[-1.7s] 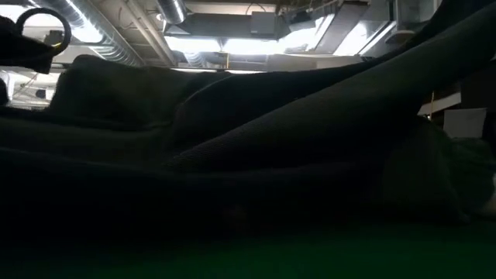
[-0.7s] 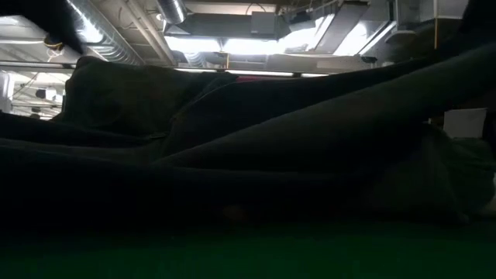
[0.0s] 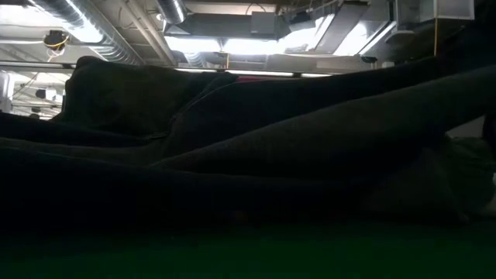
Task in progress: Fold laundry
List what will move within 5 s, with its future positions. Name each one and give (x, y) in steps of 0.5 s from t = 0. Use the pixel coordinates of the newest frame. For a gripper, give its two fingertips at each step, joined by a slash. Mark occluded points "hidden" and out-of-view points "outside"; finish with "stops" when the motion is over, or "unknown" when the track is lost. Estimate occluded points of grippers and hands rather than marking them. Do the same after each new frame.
left gripper: outside outside outside outside outside outside (425, 64)/(410, 81) (356, 90)/(344, 96) (350, 91)/(339, 96) stops

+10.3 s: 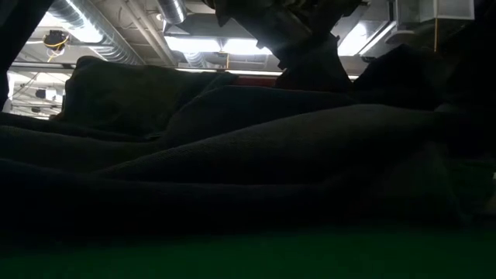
dark blue jeans: (240, 151) (240, 151) (243, 150) (243, 151) (244, 154) (245, 156) (241, 154) (231, 147) (222, 143) (211, 140) (188, 134)
left gripper: (354, 90)/(343, 95) (356, 88)/(345, 95) (367, 76)/(357, 88) (382, 65)/(373, 79) (376, 79)/(364, 90) (369, 94)/(356, 102) (362, 100)/(350, 107) (327, 104)/(315, 109) outside outside outside

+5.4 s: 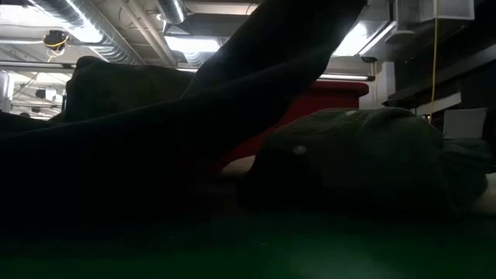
dark blue jeans: (171, 129) (173, 131) (182, 133) (186, 134) (186, 134) (187, 135) (189, 137) (190, 138) (207, 142) (224, 147) (237, 152)

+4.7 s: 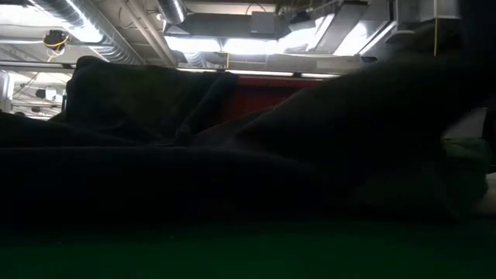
dark blue jeans: (231, 149) (242, 154) (249, 156) (251, 141) (251, 133) (253, 132) (260, 133) stops

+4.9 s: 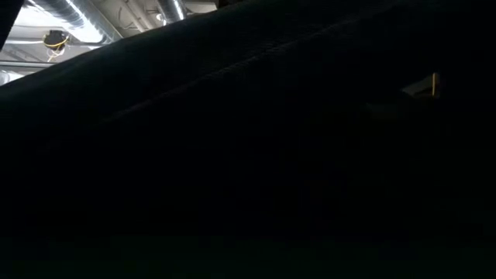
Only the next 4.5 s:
dark blue jeans: (260, 133) (260, 135) (266, 142) (267, 145) (269, 145) (268, 147) (264, 152) (262, 157) stops
left gripper: outside outside (283, 97)/(267, 101) (264, 106)/(251, 110) (247, 93)/(235, 97) (237, 52)/(228, 54) (226, 63)/(217, 65) (235, 93)/(225, 95) (244, 111)/(235, 112) (245, 112)/(236, 114)

